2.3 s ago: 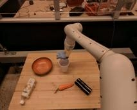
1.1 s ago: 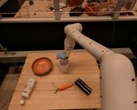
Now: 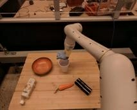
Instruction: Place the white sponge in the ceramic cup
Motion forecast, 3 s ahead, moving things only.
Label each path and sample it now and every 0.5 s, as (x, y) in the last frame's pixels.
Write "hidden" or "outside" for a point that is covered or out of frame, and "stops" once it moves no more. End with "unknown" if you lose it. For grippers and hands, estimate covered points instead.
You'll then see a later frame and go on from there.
blue-grey sponge: (62, 56) (62, 55) (62, 55) (63, 56) (64, 56) (65, 56) (66, 56)

